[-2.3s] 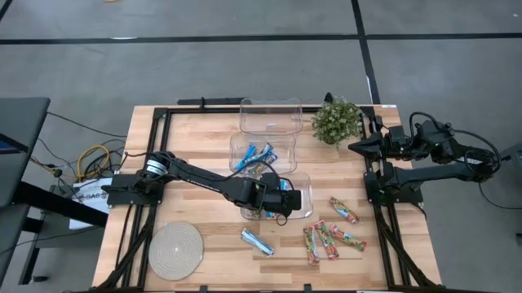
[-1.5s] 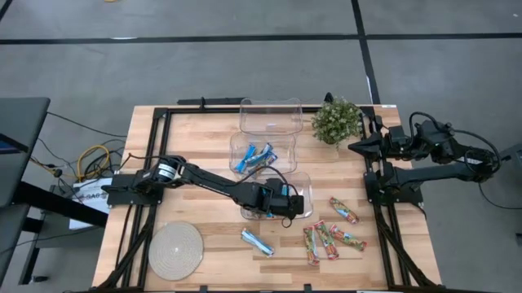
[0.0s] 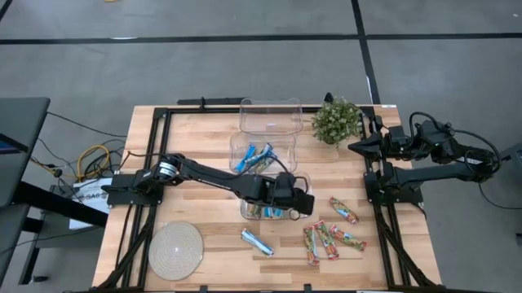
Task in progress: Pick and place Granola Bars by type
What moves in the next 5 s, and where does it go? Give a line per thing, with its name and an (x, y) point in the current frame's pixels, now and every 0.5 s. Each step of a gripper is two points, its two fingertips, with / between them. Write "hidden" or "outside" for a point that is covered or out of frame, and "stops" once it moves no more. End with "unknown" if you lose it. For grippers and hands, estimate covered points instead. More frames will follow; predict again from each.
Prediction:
robot's left gripper: (296, 199)/(302, 201) (317, 208)/(320, 215) (308, 234)/(307, 242) (284, 249)/(280, 256) (267, 246)/(262, 253) (259, 241)/(255, 248) (255, 235)/(251, 241) (265, 243)/(261, 249) (264, 244)/(260, 249) (261, 241)/(257, 246) (259, 244)/(258, 247)

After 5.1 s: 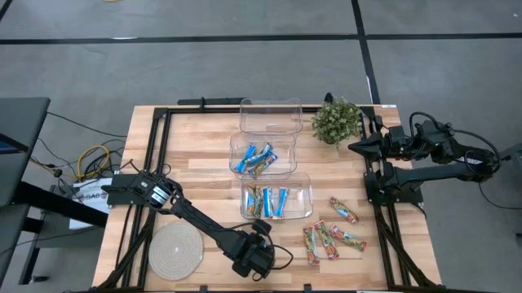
robot's left gripper: (259, 245)/(258, 247) (261, 252)/(260, 255) (261, 248)/(260, 250) (269, 247)/(269, 250) (285, 227)/(287, 229) (291, 202)/(293, 203) (292, 183)/(294, 183) (285, 188)/(288, 188) (286, 198)/(288, 198) stops

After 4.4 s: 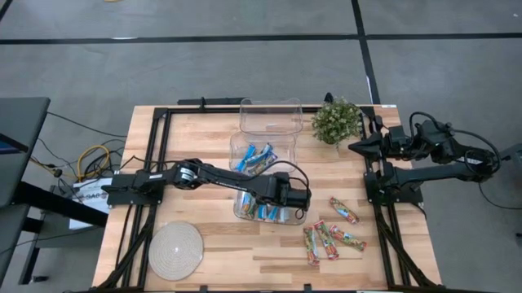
robot's left gripper: (286, 197)/(288, 198) (285, 198)/(289, 198) (284, 198)/(290, 199) (287, 200)/(293, 201) (295, 191)/(301, 193) (296, 187)/(301, 190) (289, 186)/(294, 191) (286, 191)/(288, 198) (265, 190)/(266, 197) (253, 186)/(254, 193) (241, 176)/(243, 182)

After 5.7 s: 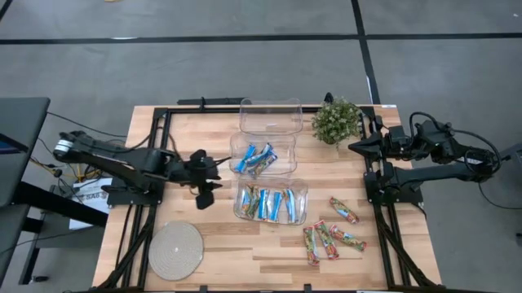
robot's left gripper: (222, 179)/(223, 185) (214, 186)/(214, 193) (211, 188)/(210, 195) (206, 187)/(204, 194) (202, 185)/(201, 192) (203, 179)/(202, 186) stops

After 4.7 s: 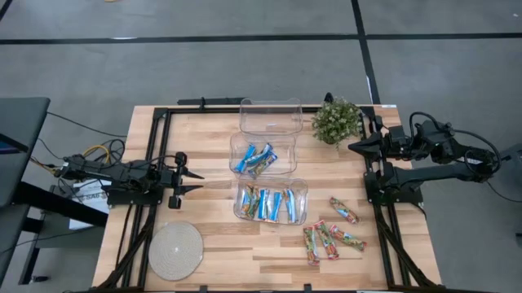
robot's right gripper: (348, 148)/(348, 148) (348, 148)/(348, 148) (348, 148)/(348, 148) (349, 146)/(349, 146) (340, 145)/(340, 145) (321, 161)/(321, 161) (324, 172)/(324, 172) (332, 179)/(332, 179) (335, 188)/(335, 188) (336, 196)/(338, 192) (346, 202)/(352, 193)

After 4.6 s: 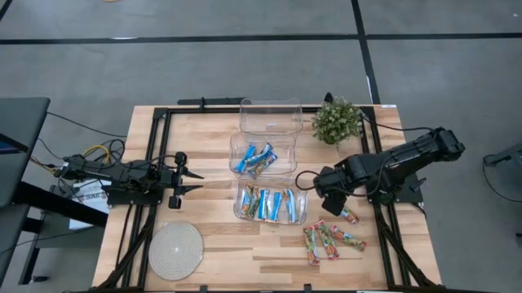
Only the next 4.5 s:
multicolored granola bar with red ends: (344, 210) (344, 210) hidden hidden hidden hidden hidden (312, 198) (304, 181) (297, 165)
robot's right gripper: (336, 197)/(340, 191) (347, 207)/(353, 198) (346, 214)/(351, 206) (343, 216)/(348, 208) (343, 215)/(346, 210) (342, 213)/(344, 211) (321, 213)/(322, 211) (306, 203)/(307, 202) (294, 179)/(294, 178) (292, 164)/(292, 164)

